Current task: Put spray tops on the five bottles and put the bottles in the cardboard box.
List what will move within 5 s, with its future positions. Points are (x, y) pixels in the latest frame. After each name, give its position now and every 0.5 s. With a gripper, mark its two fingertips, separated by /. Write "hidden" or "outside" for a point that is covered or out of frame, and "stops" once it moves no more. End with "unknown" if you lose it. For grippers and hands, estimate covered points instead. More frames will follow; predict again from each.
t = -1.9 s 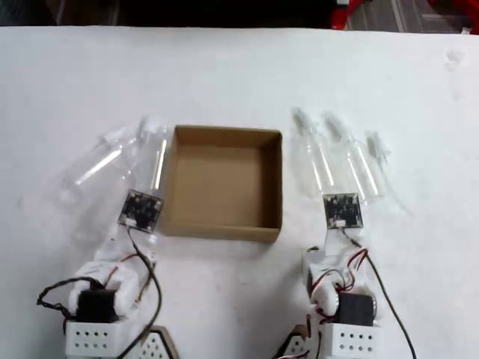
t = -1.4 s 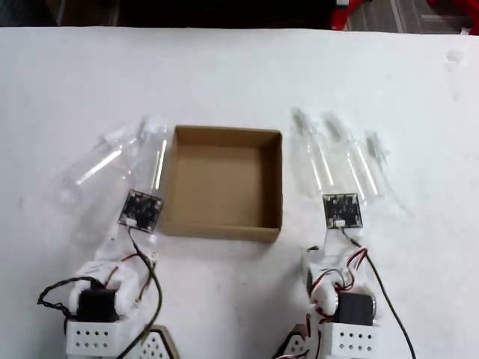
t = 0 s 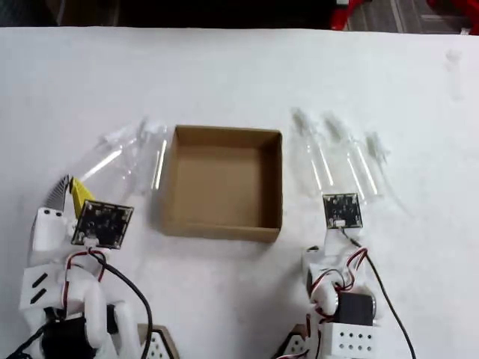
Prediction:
clear plastic bottle: (99, 169) (99, 169) (99, 169) (99, 169) (99, 169) (99, 169) (101, 170) (102, 171) (102, 171) (105, 164) (124, 144)
left gripper: (68, 175)/(73, 177) (86, 159)/(92, 162) (102, 134)/(113, 141) (117, 123)/(133, 137) (120, 129)/(138, 145) (119, 137)/(136, 153) (124, 140)/(135, 151) (123, 140)/(136, 152) (124, 140)/(135, 151) (128, 133)/(135, 141) (144, 109)/(154, 118)

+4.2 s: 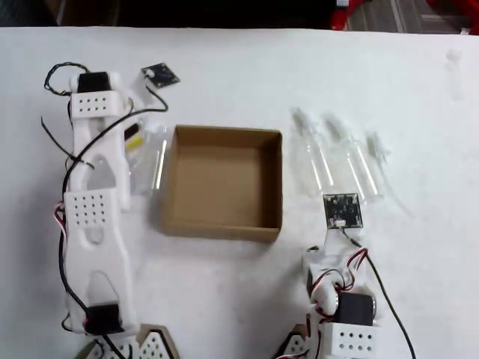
clear plastic bottle: (102, 171) (107, 159) (135, 135) (159, 141) (184, 140) (190, 139) (190, 139) (191, 140) (194, 144) stops
left gripper: (126, 141)/(133, 149) (129, 128)/(137, 136) (153, 97)/(165, 105) (164, 95)/(181, 100) (176, 101)/(195, 104) (179, 106)/(196, 109) (181, 105)/(197, 108) (183, 105)/(201, 108) (179, 103)/(207, 106) (149, 88)/(183, 87) (116, 119)/(159, 121)

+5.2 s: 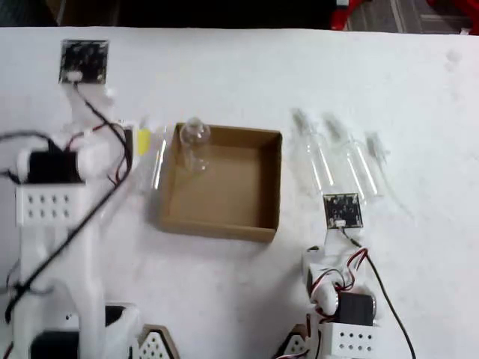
clear plastic bottle: (102, 209) (102, 209) (102, 209) (102, 209) (102, 209) (102, 209) (102, 208) (102, 204) (103, 200) (90, 194) (96, 185)
left gripper: (103, 132)/(149, 135) (100, 147)/(142, 158) (98, 162)/(136, 182) (99, 166)/(133, 192) (106, 156)/(136, 180) (111, 150)/(138, 171) (116, 149)/(141, 167) (117, 152)/(136, 166) (117, 156)/(131, 166) (103, 147)/(118, 155) (97, 138)/(116, 143)

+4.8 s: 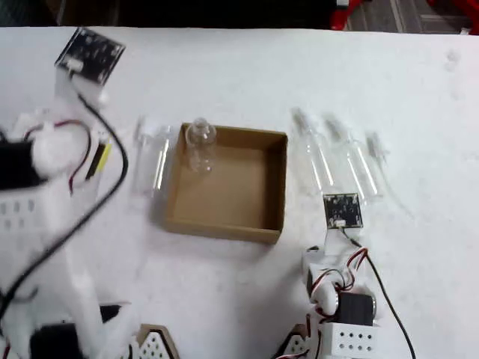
clear plastic bottle: (81, 190) (120, 178) (153, 170) (166, 181) (179, 192) (184, 197) stops
left gripper: (91, 140)/(109, 147) (106, 135)/(127, 139) (123, 134)/(146, 136) (147, 148)/(168, 152) (170, 163)/(190, 168) (174, 165)/(202, 173) (166, 158)/(209, 170) (146, 146)/(196, 151) (128, 126)/(177, 128) (131, 113)/(176, 115) (137, 123)/(179, 127)

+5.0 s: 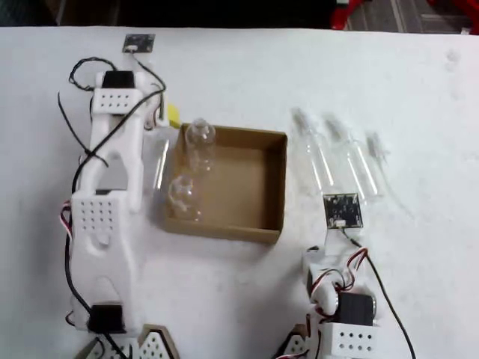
clear plastic bottle: (153, 161) (153, 161) (153, 162) (150, 163) (147, 164) (145, 149) (137, 118) (116, 125) (109, 159) (120, 178) (182, 158)
left gripper: (137, 123)/(179, 127) (138, 129)/(177, 133) (145, 132)/(184, 137) (152, 134)/(176, 138) (155, 137)/(169, 140) (152, 117)/(166, 120) (138, 70)/(155, 72) (104, 67)/(126, 69) (77, 104)/(103, 104) (81, 131)/(106, 129) (132, 115)/(156, 118)
right gripper: (311, 248)/(334, 245) (311, 248)/(334, 245) (311, 248)/(334, 245) (311, 248)/(334, 245) (311, 248)/(334, 245) (313, 245)/(334, 244) (315, 242)/(335, 241) (313, 234)/(333, 233) (326, 202)/(345, 201) (343, 171)/(351, 171) (313, 168)/(329, 166)

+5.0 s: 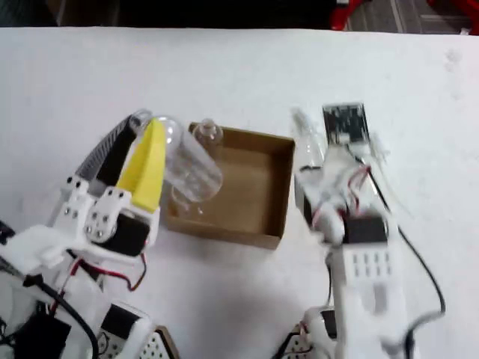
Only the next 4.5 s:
clear plastic bottle: (207, 147) (207, 147) (197, 147) (187, 148) (180, 149) stops
clear plastic bottle: (182, 158) (208, 152) (206, 153) (204, 155) (207, 157) (214, 161) stops
cardboard box: (232, 185) (232, 185) (224, 185) (216, 185) (211, 185) stops
left gripper: (132, 115)/(156, 118) (178, 108)/(201, 113) (182, 113)/(203, 118) (186, 117)/(206, 123) (192, 124)/(212, 130) (201, 132)/(221, 138) (199, 137)/(232, 150) (198, 138)/(236, 155) (198, 138)/(232, 153) (198, 137)/(228, 151)
right gripper: (313, 168)/(329, 166) (305, 171)/(346, 174) (299, 166)/(337, 165) (292, 162)/(327, 156) (272, 156)/(305, 145) (228, 147)/(257, 132) (207, 155)/(233, 137) (207, 162)/(231, 145) (209, 162)/(231, 146) (211, 162)/(231, 146)

